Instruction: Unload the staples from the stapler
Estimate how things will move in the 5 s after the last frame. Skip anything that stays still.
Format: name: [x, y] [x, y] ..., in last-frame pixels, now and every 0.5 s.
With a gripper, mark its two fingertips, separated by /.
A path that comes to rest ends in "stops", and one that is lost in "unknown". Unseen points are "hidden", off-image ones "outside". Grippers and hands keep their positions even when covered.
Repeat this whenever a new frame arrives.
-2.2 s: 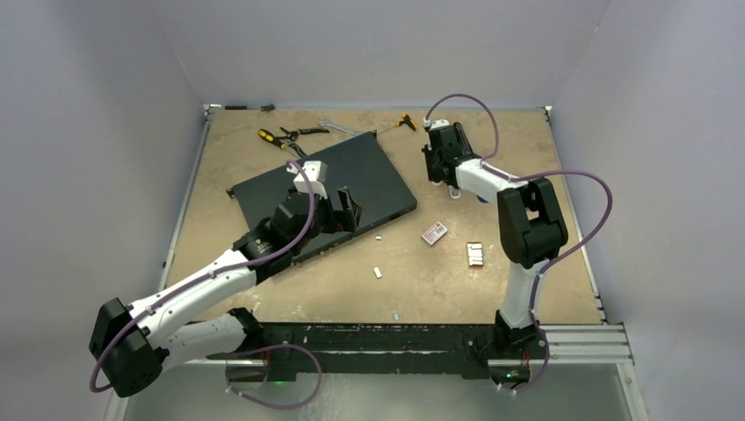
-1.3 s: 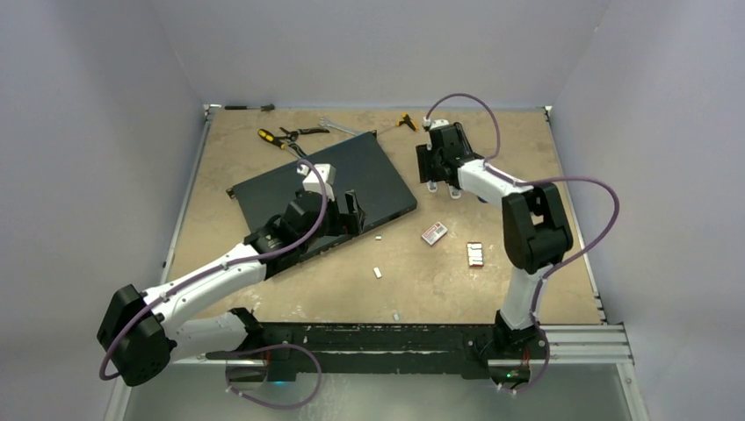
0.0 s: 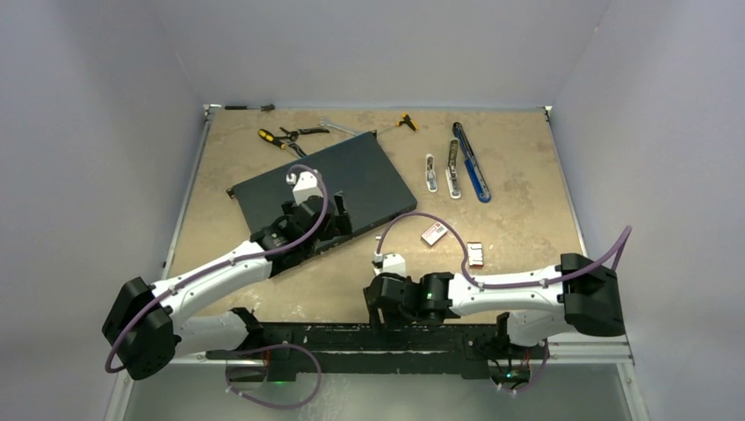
robot's left gripper: [314, 222]/[348, 216] [301, 223]/[334, 213] [303, 223]/[336, 214] [303, 223]/[336, 214] [303, 223]/[336, 214] [303, 224]/[335, 215] [303, 223]/[335, 214] [302, 223]/[334, 214] [299, 222]/[331, 212] stops
robot's right gripper: [372, 323]/[396, 315] [387, 322]/[405, 317] [391, 316]/[402, 312] [393, 314]/[398, 312] [391, 314]/[401, 310] [392, 314]/[398, 312] [393, 314]/[397, 312] [393, 293]/[397, 292] [378, 276]/[392, 271] [374, 265]/[385, 260] [372, 267]/[381, 263]

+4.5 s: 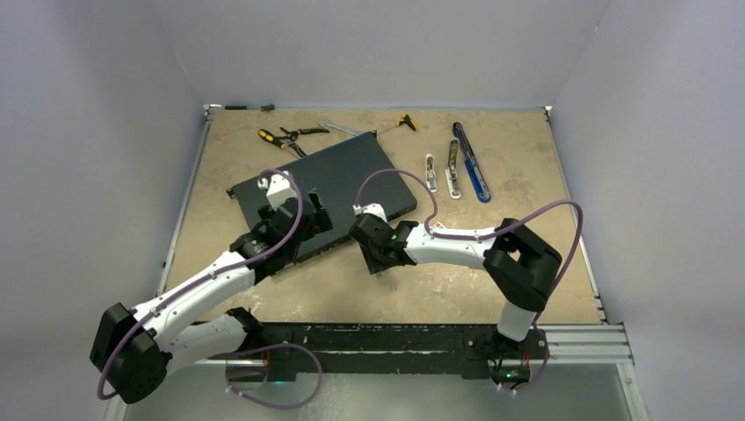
robot's left gripper: [293, 222]/[326, 211] [293, 223]/[326, 212] [294, 223]/[326, 213] [294, 223]/[326, 213] [293, 223]/[326, 213] [292, 222]/[325, 212] [299, 218]/[332, 210] [312, 211]/[345, 205] stops
robot's right gripper: [374, 265]/[385, 260] [372, 267]/[381, 263] [372, 270]/[380, 266] [374, 270]/[379, 267] [373, 274]/[379, 271] [374, 274]/[377, 272] [401, 254]/[403, 253] [477, 220]/[480, 221] [493, 228]/[496, 229] [476, 236]/[480, 236] [452, 251]/[455, 252]

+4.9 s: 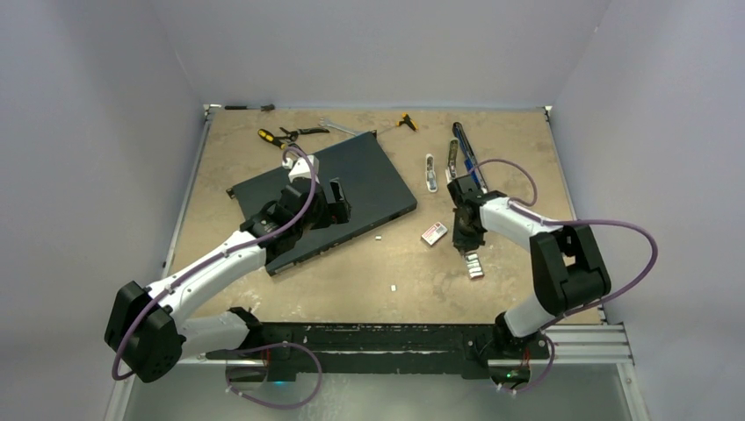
robot's right gripper: [460, 249]/[463, 249] [413, 265]/[416, 264] [378, 262]/[406, 258] [464, 217]/[486, 232] [470, 229]/[485, 239] [459, 242]/[473, 249] [451, 249]/[465, 256] [451, 240]/[477, 256] [459, 257]/[489, 275] [461, 249]/[489, 269] [457, 248]/[480, 267]

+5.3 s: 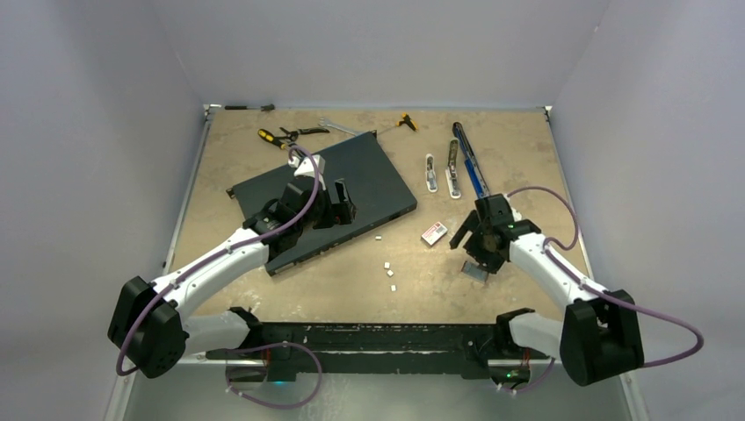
small tray of staples: [475, 271] [475, 271] [453, 267] [431, 262] [420, 261] stops
robot's left gripper: [325, 212]/[356, 209] [325, 212]/[356, 209] [325, 212]/[356, 209] [318, 212]/[350, 208] [310, 213]/[343, 208] [299, 213]/[333, 207] [289, 213]/[324, 207] stops
robot's right gripper: [453, 247]/[477, 265] [442, 250]/[469, 264] [430, 251]/[457, 261] [398, 251]/[427, 257] [385, 245]/[415, 251] [381, 237]/[408, 237] [375, 235]/[402, 234] [376, 228]/[404, 227] [379, 228]/[406, 226] [378, 229]/[406, 226] [372, 230]/[400, 226]

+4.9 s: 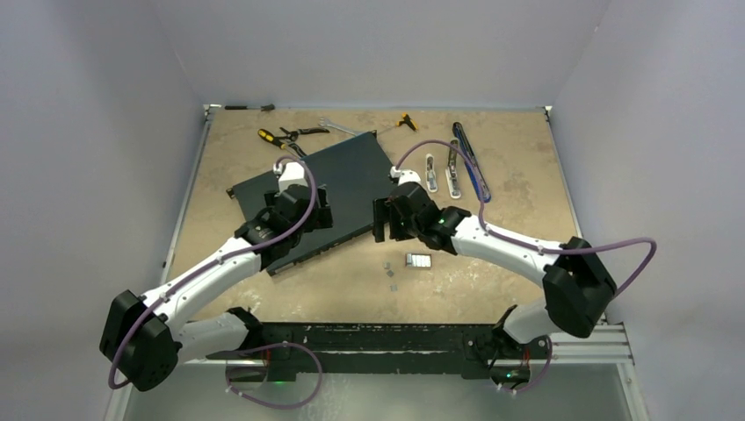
robot's left gripper: [292, 213]/[326, 210] [284, 197]/[320, 198] [281, 196]/[316, 197] stops
robot's right gripper: [374, 231]/[401, 226] [366, 229]/[392, 223] [366, 240]/[382, 235] [373, 242]/[384, 239] [375, 241]/[382, 239] [373, 240]/[381, 239] [376, 238]/[380, 237] stops

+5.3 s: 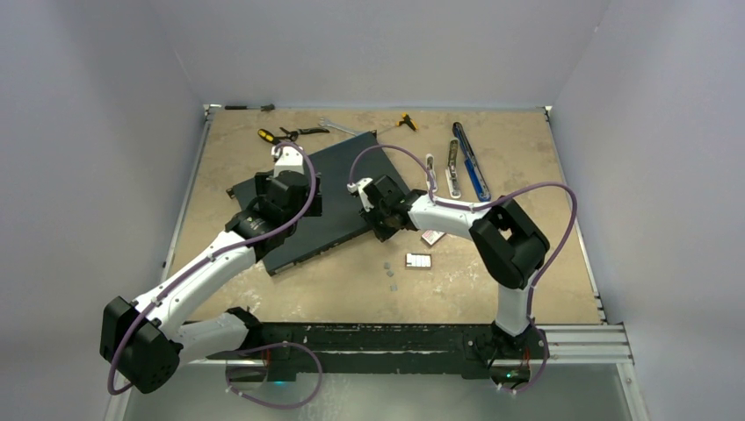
robot's right gripper: [378, 236]/[381, 233] [376, 237]/[378, 236] [391, 241]/[393, 240] [408, 253]/[412, 253] [413, 259]/[417, 258] [411, 258]/[417, 258] [410, 257]/[418, 257] [397, 252]/[405, 251] [390, 262]/[397, 260] [383, 266]/[395, 263] [384, 280]/[396, 276]

